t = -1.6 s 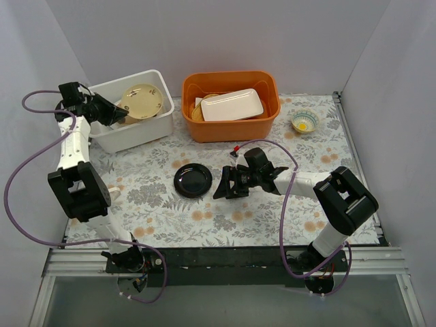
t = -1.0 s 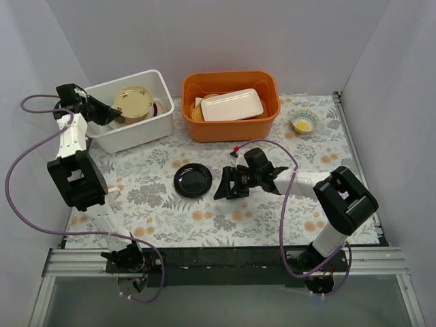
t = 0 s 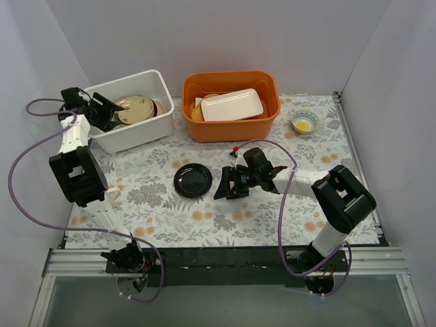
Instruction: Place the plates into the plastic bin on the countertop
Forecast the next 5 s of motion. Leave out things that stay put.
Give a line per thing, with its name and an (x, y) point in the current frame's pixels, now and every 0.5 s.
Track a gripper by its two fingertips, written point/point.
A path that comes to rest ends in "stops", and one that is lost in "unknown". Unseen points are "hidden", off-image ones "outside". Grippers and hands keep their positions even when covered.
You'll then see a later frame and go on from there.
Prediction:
black plate: (193, 181) (193, 181) (193, 181) (193, 181) (193, 181) (193, 181) (194, 180) (196, 180) (194, 179) (191, 172) (189, 155)
robot's left gripper: (118, 123)/(124, 109) (113, 115)/(120, 99) (146, 131)/(159, 115) (163, 173)/(179, 159) (170, 201)/(181, 189) (177, 199)/(183, 192) (182, 194)/(185, 190) (183, 192)/(185, 191) (181, 191)/(182, 190) (178, 182)/(179, 181) (175, 167)/(177, 165)

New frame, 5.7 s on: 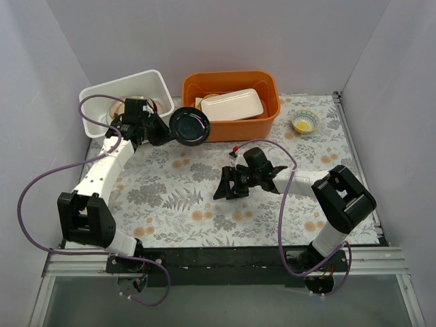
black plate: (189, 126) (176, 108) (155, 102) (138, 102) (127, 105) (130, 107) stops
robot's left gripper: (175, 137)/(176, 136) (162, 117)/(163, 116) (141, 114)/(142, 112) (123, 115)/(124, 113) (118, 120)/(119, 118) (120, 119)/(121, 117) (122, 119)/(124, 115) (119, 122)/(126, 104) (127, 90)/(141, 75) (182, 130)/(203, 124) (183, 171)/(204, 165)
robot's right gripper: (214, 197)/(226, 197) (214, 197)/(228, 197) (219, 196)/(234, 196) (232, 192)/(251, 189) (249, 182)/(269, 180) (257, 178)/(277, 176) (257, 179)/(278, 177) (256, 180)/(276, 178) (257, 177)/(277, 174) (261, 176)/(282, 173) (268, 188)/(289, 185)

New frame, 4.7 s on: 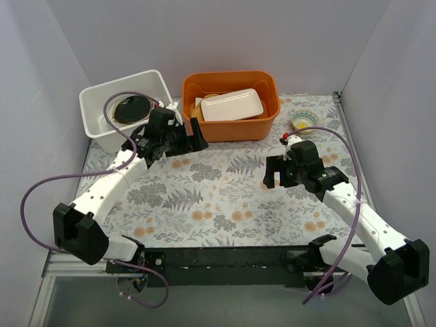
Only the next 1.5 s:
robot's left gripper: (185, 149)/(207, 144) (181, 181)/(202, 175) (176, 191)/(196, 184) (172, 189)/(193, 183)
robot's right gripper: (264, 181)/(285, 177) (269, 191)/(290, 188) (271, 193)/(292, 190) (273, 185)/(295, 184)

